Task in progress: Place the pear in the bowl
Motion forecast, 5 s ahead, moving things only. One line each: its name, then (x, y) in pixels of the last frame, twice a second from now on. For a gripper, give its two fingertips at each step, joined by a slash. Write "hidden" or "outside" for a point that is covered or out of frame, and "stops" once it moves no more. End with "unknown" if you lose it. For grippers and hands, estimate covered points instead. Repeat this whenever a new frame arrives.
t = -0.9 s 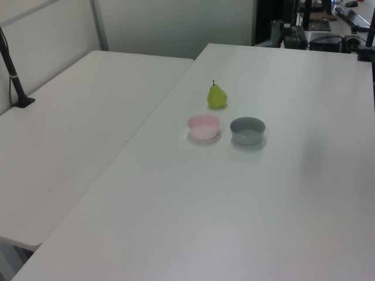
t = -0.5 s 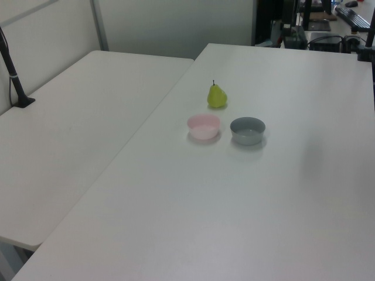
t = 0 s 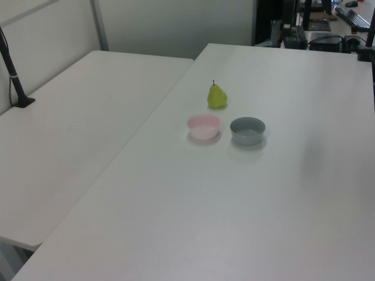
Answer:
gripper: (292, 26)/(287, 36) (292, 27)/(287, 36) (292, 27)/(288, 37) (280, 28)/(277, 40) (254, 41)/(247, 53) (240, 51)/(230, 63) (229, 69)/(220, 81) (223, 75)/(215, 87) (221, 81)/(213, 92) (218, 85)/(212, 94) (215, 87)/(211, 93)

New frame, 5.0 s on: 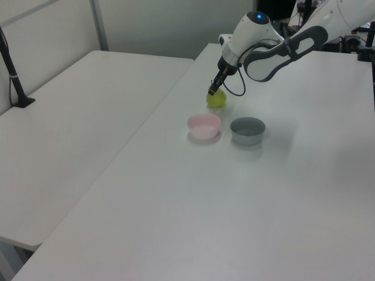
green pear: (216, 96) (216, 92) (214, 87) (207, 96) (204, 102) (200, 108) (198, 115) (199, 121) stops
gripper: (215, 87)/(211, 93) (215, 84)/(211, 90) (215, 73)/(211, 80) (205, 84)/(200, 90) (203, 88)/(198, 94) (199, 97)/(195, 103) (198, 105)/(193, 111) (198, 110)/(194, 116) (202, 103)/(193, 114) (216, 82)/(205, 94) (256, 52)/(245, 65)

